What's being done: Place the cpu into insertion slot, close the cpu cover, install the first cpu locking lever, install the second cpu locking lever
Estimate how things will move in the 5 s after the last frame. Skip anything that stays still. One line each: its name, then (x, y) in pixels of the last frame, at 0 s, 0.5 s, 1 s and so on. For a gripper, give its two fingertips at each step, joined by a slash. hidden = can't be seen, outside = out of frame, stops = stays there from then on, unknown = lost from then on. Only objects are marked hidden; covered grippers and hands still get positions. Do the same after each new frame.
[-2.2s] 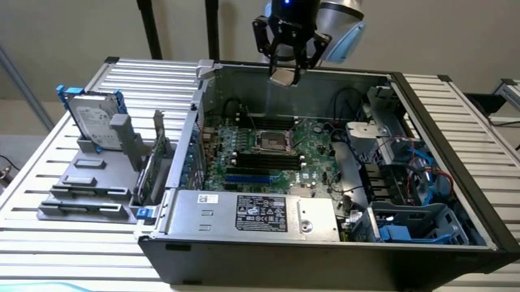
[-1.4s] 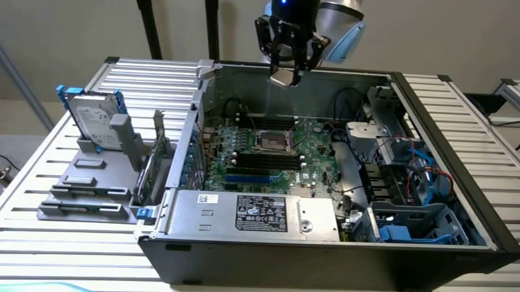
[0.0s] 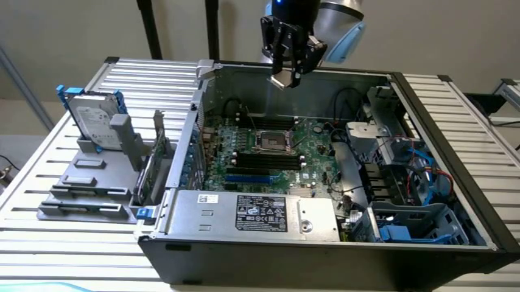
square silver CPU: (283, 79) (283, 80) (283, 81) (284, 81) (284, 82) (284, 82) (283, 83) (283, 84) (283, 86) (283, 88) (282, 92)
gripper: (293, 86)/(278, 75) (292, 87)/(279, 76) (292, 88)/(280, 76) (291, 88)/(281, 77) (290, 89)/(282, 77) (290, 90)/(283, 78) (288, 91)/(283, 79) (285, 92)/(280, 80) (282, 93)/(278, 81) (280, 96)/(278, 84) (279, 100)/(278, 88)

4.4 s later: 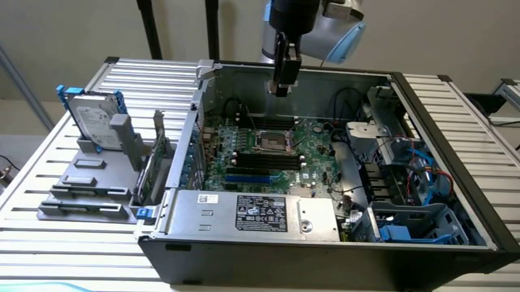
square silver CPU: (283, 88) (282, 91) (282, 95) (281, 98) (280, 102) (280, 105) (280, 109) (279, 113) (279, 116) (280, 119) (280, 122)
gripper: (281, 95)/(278, 83) (280, 99)/(278, 87) (279, 103)/(278, 90) (278, 106)/(277, 94) (278, 110)/(277, 97) (278, 113)/(277, 101) (278, 117)/(277, 104) (277, 120)/(276, 107) (278, 124)/(276, 111) (279, 126)/(278, 114) (279, 129)/(278, 116)

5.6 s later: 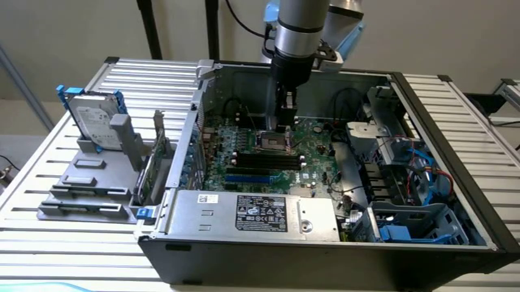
square silver CPU: (280, 125) (279, 127) (278, 130) (278, 132) (277, 135) (276, 137) stops
gripper: (279, 132)/(278, 119) (279, 135)/(277, 122) (278, 138)/(276, 125) (277, 141)/(275, 127) (276, 144)/(274, 130) (275, 145)/(274, 132) (275, 146)/(274, 133) stops

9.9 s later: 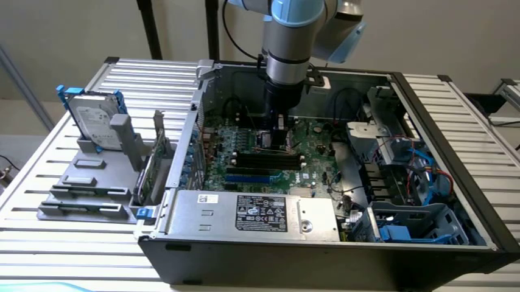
gripper: (274, 151)/(273, 136) (273, 150)/(273, 135) (273, 150)/(273, 135) (274, 149)/(273, 134) (273, 146)/(273, 133) (266, 143)/(266, 137) (258, 138)/(258, 137) stops

